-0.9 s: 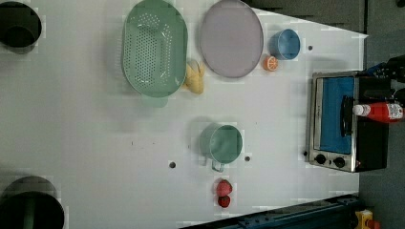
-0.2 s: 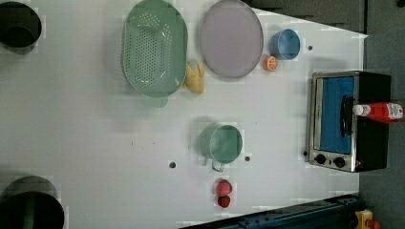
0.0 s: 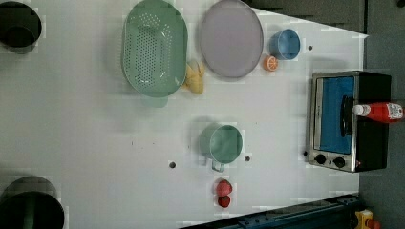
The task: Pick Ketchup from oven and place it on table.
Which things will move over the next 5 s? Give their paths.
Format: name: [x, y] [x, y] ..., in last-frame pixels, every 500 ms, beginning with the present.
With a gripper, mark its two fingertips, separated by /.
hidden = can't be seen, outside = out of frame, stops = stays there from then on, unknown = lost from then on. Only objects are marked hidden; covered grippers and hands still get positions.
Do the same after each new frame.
red ketchup bottle: [382, 112] [382, 112] [382, 112] [382, 113] [382, 115] [383, 112] [386, 111] [394, 113] [384, 110] [355, 100] [322, 92]
black robot gripper: outside outside outside outside [390, 97]/[388, 127] [388, 99]/[389, 122] [388, 101]/[390, 122] outside outside outside [321, 77]/[336, 96]

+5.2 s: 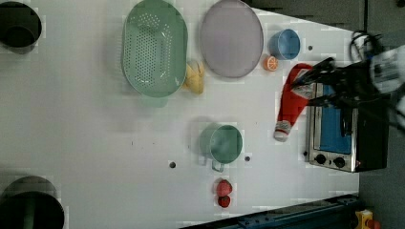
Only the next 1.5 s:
red ketchup bottle: [294, 99] [279, 116] [273, 112] [264, 112]
black robot gripper: [292, 85]/[306, 103] [279, 103]/[289, 121] [275, 99]/[283, 118] [278, 98]/[290, 120]

